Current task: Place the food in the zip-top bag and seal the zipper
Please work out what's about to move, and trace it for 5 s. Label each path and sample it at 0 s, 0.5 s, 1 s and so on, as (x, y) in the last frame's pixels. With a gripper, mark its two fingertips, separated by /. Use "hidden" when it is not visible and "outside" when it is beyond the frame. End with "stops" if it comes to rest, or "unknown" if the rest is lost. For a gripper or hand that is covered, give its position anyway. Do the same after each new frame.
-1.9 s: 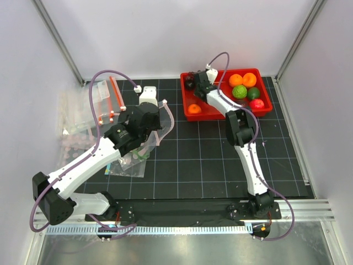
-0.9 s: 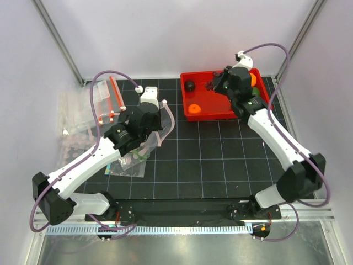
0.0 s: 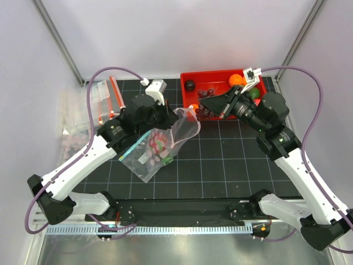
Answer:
polka-dot zip-top bag: (172, 135) (172, 139) (172, 138) (169, 135) (168, 135) (168, 136) (162, 135) (153, 134) (160, 134) (163, 133) (164, 132)
bunch of purple grapes: (206, 103) (189, 111) (189, 111) (178, 119) (171, 139) (170, 146) (167, 144) (159, 144) (161, 149) (164, 148) (165, 147)
pink and green dragon fruit: (160, 147) (163, 148) (163, 148) (164, 147) (160, 147) (159, 146) (157, 145) (150, 142) stops
robot's left gripper: (178, 117)/(178, 117) (182, 117)/(182, 117) (178, 116)/(178, 116) (168, 112)/(168, 112) (162, 112)/(162, 112) (160, 112)/(160, 112) (153, 110)/(153, 110) (135, 110)/(135, 110) (150, 115)/(150, 115) (155, 114)/(155, 114) (156, 116)/(156, 116)
robot's right gripper: (202, 100)/(202, 100) (185, 108)/(185, 108) (185, 106)/(186, 106) (171, 117)/(171, 117) (166, 124)/(175, 120) (185, 109)/(197, 107) (178, 121)/(178, 121) (158, 119)/(158, 119) (180, 115)/(192, 114) (200, 98)/(216, 100) (197, 87)/(211, 94)

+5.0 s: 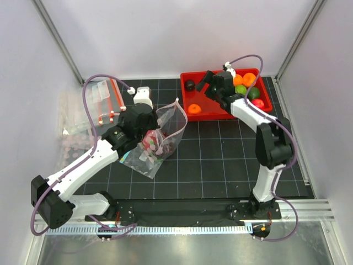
dark round plum: (190, 85) (190, 85) (189, 85) (191, 84) (197, 78) (186, 97) (175, 115) (170, 132) stops
robot's right gripper: (197, 87)/(211, 94) (193, 82)/(203, 92) (188, 80)/(195, 88) (188, 84)/(194, 90) (197, 69)/(204, 75) (182, 93)/(192, 93) (170, 112)/(182, 110) (175, 110)/(193, 107) (222, 92)/(240, 99) (236, 94)/(253, 101) (234, 102)/(250, 107)

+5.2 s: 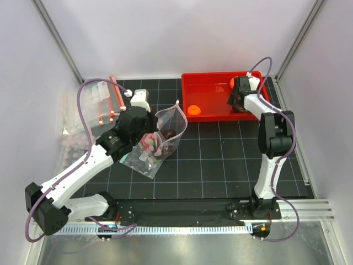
dark maroon fruit: (239, 106) (237, 104) (211, 100) (183, 113) (171, 124) (170, 133) stops
robot's right gripper: (235, 104)/(250, 110) (233, 100)/(246, 106) (209, 96)/(223, 100) (179, 116)/(191, 109) (167, 125)/(178, 116) (166, 125)/(180, 114) (205, 97)/(224, 98) (233, 96)/(248, 107) (246, 104)/(259, 118) (248, 105)/(262, 117) (252, 105)/(265, 116)

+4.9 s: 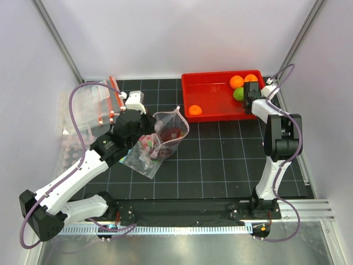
bright red apple: hidden hidden hidden hidden (243, 91) (208, 101) (178, 117) (169, 125) (170, 127) (171, 132) (169, 134)
robot's right gripper: (252, 105)/(265, 116) (259, 101)/(272, 113) (251, 98)/(265, 108) (251, 101)/(260, 107) (245, 87)/(255, 94) (205, 98)/(217, 100) (174, 120)/(184, 114) (166, 128)/(176, 121) (169, 125)/(181, 117) (164, 127)/(180, 117) (179, 116)/(189, 114)

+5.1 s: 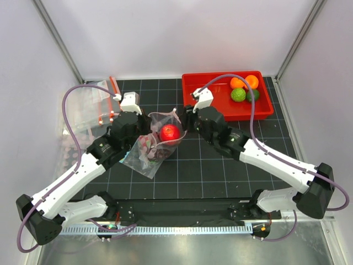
polka-dot zip-top bag: (161, 137) (161, 137) (178, 137) (185, 140) (190, 139) (194, 137) (196, 139) (195, 141) (196, 143) (223, 155) (225, 157)
bunch of purple grapes: (159, 152) (159, 152) (178, 155) (190, 158) (195, 157) (199, 154) (194, 154) (193, 158) (194, 158) (209, 161) (211, 162)
dark maroon fruit: (167, 137) (167, 137) (180, 130) (188, 138) (192, 138) (193, 136) (194, 136) hidden hidden hidden hidden
bright red apple: (169, 134) (169, 134) (175, 140) (175, 145) (183, 148) (192, 149) (190, 151) (191, 154) (194, 155) (223, 164) (228, 167)
pink and green dragon fruit: (146, 146) (146, 146) (174, 154) hidden hidden (196, 156) (189, 157) (190, 158) (191, 157) (202, 148) (203, 145)
clear bag with blue zipper: (145, 152) (145, 152) (162, 155) (162, 155) (161, 155) stops
robot's left gripper: (150, 118)/(150, 118) (150, 118)/(150, 118) (165, 120)/(165, 120) (171, 125)/(171, 125) (182, 129)/(182, 129) (176, 122)/(176, 122) (197, 121)/(199, 122) (192, 124)/(203, 131) (195, 127)/(207, 138) (193, 127)/(205, 138) (192, 127)/(205, 137)
robot's right gripper: (180, 117)/(187, 115) (183, 127)/(183, 127) (191, 114)/(191, 114) (190, 121)/(190, 121) (210, 110)/(210, 110) (209, 116)/(209, 116) (206, 118)/(207, 117) (203, 117)/(204, 117) (199, 114)/(204, 114) (192, 116)/(196, 116) (216, 108)/(226, 110)

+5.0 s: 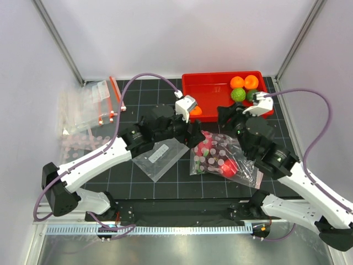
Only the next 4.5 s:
polka-dot zip-top bag: (225, 157) (225, 157) (225, 157) (225, 156) (218, 147) (209, 142) (199, 139) (190, 143) (184, 151) (182, 155)
bunch of purple grapes: (211, 162) (211, 162) (211, 162) (210, 162) (207, 157) (202, 154) (196, 152) (189, 157) (183, 166) (181, 170)
dark round plum: (221, 151) (221, 151) (221, 151) (219, 150) (216, 143) hidden hidden hidden hidden hidden
dark maroon fruit: hidden hidden (245, 150) (245, 150) (236, 136) hidden hidden hidden hidden hidden
bright red apple: (228, 167) (228, 167) (228, 167) (228, 167) (227, 155) (219, 144) (209, 135) (198, 136) (190, 144) (189, 147)
pink and green dragon fruit: (203, 145) (203, 145) (203, 145) (202, 145) (198, 145) (192, 143) (186, 141) (177, 148) (169, 161) (167, 165)
clear bag with blue zipper: (159, 155) (159, 155) (159, 155) (159, 155) (159, 155) (157, 155) (155, 156) (149, 159) (142, 162) (141, 163)
robot's left gripper: (192, 127)/(205, 137) (187, 128)/(201, 139) (185, 125)/(199, 135) (183, 124)/(197, 134) (188, 128)/(201, 139) (196, 135)/(208, 148) (170, 124)/(188, 132) (137, 113)/(156, 112) (155, 116)/(172, 121) (174, 120)/(184, 124)
robot's right gripper: (219, 107)/(229, 109) (248, 127)/(269, 137) (250, 144)/(269, 156) (253, 151)/(254, 152) (232, 127)/(232, 127) (209, 108)/(209, 108) (187, 109)/(187, 109) (175, 130)/(175, 130) (175, 137)/(175, 137) (175, 139)/(175, 139)

